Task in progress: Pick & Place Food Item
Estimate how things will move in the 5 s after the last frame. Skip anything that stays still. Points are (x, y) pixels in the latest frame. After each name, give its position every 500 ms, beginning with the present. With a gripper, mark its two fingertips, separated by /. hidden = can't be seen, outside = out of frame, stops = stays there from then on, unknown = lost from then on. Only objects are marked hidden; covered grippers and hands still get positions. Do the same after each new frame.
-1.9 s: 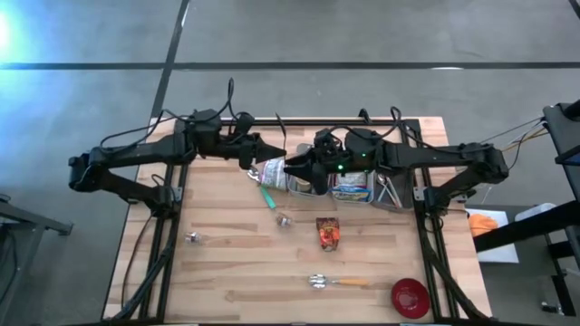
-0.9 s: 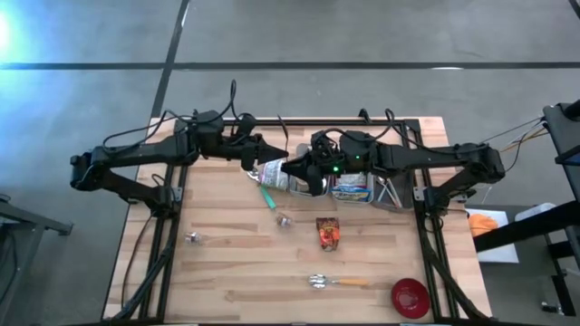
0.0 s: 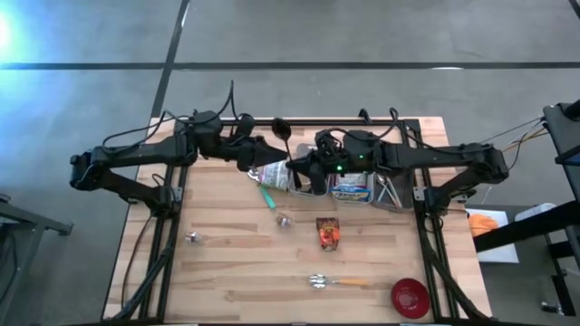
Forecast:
black serving spoon: (288, 150) (330, 157) (372, 164) (391, 173) (395, 179) (397, 180) (394, 181) (391, 182) stops
robot's left gripper: (288, 157)/(287, 160) (280, 162)/(277, 166) (266, 155)/(261, 161) stops
robot's right gripper: (286, 162)/(286, 162) (335, 147)/(335, 147) (383, 165)/(383, 165) (392, 185)/(392, 185) (399, 190)/(399, 190) (400, 193)/(400, 193) (400, 191)/(400, 191) (398, 193)/(398, 193) (398, 195)/(398, 194) (393, 197)/(401, 192) (383, 185)/(390, 178)

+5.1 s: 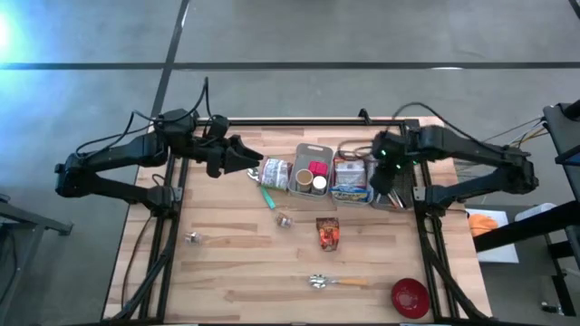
robot's right gripper: (377, 177)/(383, 169) (344, 160)/(346, 151) (340, 166)/(341, 158) (337, 165)/(338, 157) (338, 162)/(338, 159) (340, 160)/(340, 160) (345, 150)/(345, 150) (349, 157)/(349, 157) (353, 181)/(353, 181) (348, 186)/(348, 186) (343, 187)/(343, 187)

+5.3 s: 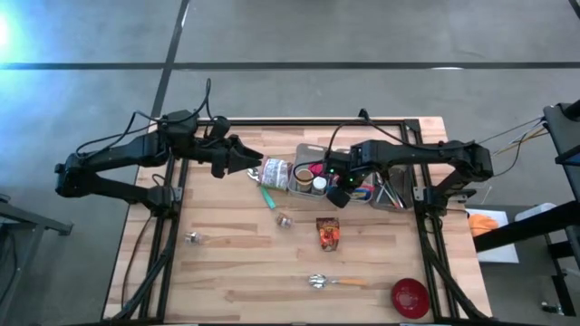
robot's left gripper: (263, 157)/(261, 163) (263, 157)/(261, 163) (261, 160)/(262, 166) (258, 154)/(266, 166) (266, 168)/(269, 181) (270, 183)/(270, 195) (273, 182)/(273, 193) (274, 182)/(274, 191) (273, 187)/(273, 187) (272, 182)/(272, 182) (268, 172)/(268, 172)
robot's right gripper: (343, 188)/(343, 188) (342, 190)/(343, 190) (345, 190)/(351, 183) (354, 174)/(361, 168) (355, 169)/(362, 162) (355, 169)/(362, 162) (355, 172)/(362, 164) (355, 172)/(362, 164) (355, 174)/(362, 166) (355, 174)/(362, 166) (335, 171)/(338, 160)

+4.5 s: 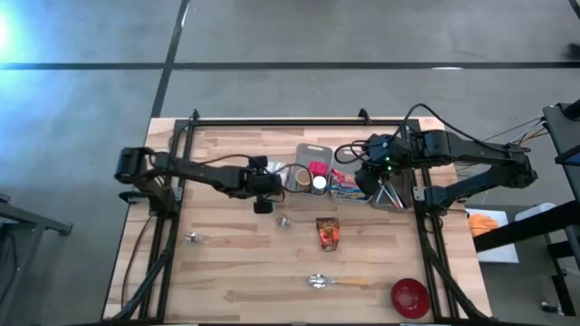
green and white snack bag: (276, 174) (276, 174) (276, 173) (278, 173) (282, 173) (283, 174) (287, 175) (302, 164) (329, 150) (354, 157) (351, 168)
robot's left gripper: (272, 182)/(272, 182) (268, 172)/(268, 172) (267, 171)/(267, 171) (272, 173)/(272, 173) (276, 172)/(276, 172) (280, 173)/(280, 173) (282, 171)/(283, 175) (276, 158)/(281, 174) (257, 161)/(264, 174) stops
robot's right gripper: (355, 174)/(362, 166) (335, 171)/(338, 160) (302, 182)/(303, 170) (287, 189)/(287, 168) (281, 184)/(280, 170) (283, 178)/(282, 173) (285, 175)/(285, 175) (296, 163)/(296, 162) (336, 136)/(336, 136) (350, 149)/(350, 149) (347, 160)/(347, 160)

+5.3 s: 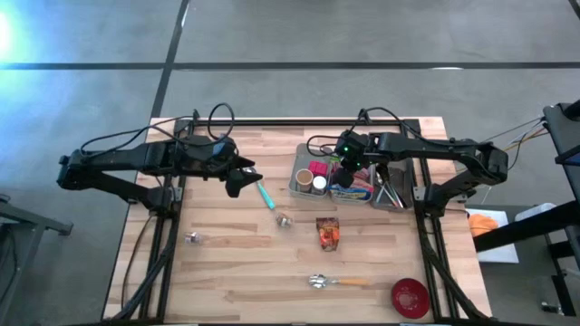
robot's left gripper: (255, 164)/(262, 176) (254, 164)/(262, 177) (247, 170)/(256, 181) (240, 183)/(256, 189) (255, 185)/(271, 183) (256, 185)/(266, 184) (254, 188)/(264, 187) (254, 189)/(255, 189) (255, 187)/(256, 187) (258, 186)/(259, 186) (260, 180)/(261, 181)
robot's right gripper: (342, 166)/(342, 166) (339, 171)/(342, 167) (349, 167)/(356, 159) (350, 159)/(356, 150) (347, 165)/(353, 156) (345, 164)/(351, 155) (345, 169)/(350, 160) (345, 170)/(350, 161) (363, 177)/(372, 171) (386, 193)/(396, 188) (393, 201)/(404, 196)

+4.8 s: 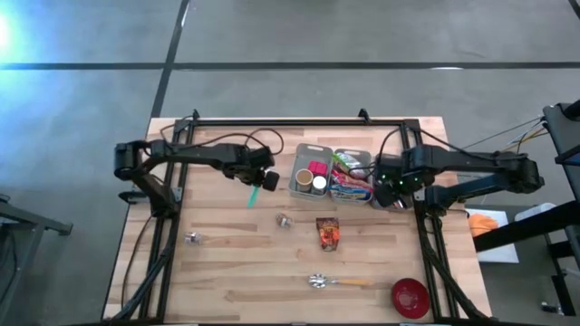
teal-handled spoon: (258, 182) (260, 178) (279, 168) (289, 157) (290, 158) (293, 159) (332, 160) (372, 160) (391, 168) (393, 178) (393, 184)
robot's left gripper: (260, 182)/(261, 183) (261, 179)/(262, 179) (281, 169)/(281, 169) (291, 156)/(291, 157) (292, 158)/(292, 158) (292, 158)/(293, 158) (292, 164)/(292, 167) (287, 161)/(285, 166) (281, 160)/(278, 167) stops
robot's right gripper: (391, 199)/(402, 194) (392, 199)/(403, 194) (349, 174)/(356, 169) (299, 171)/(304, 165) (280, 173)/(284, 166) (282, 172)/(283, 170) (296, 166)/(297, 165) (353, 154)/(354, 153) (391, 166)/(393, 165) (394, 185)/(395, 185) (396, 191)/(397, 190)

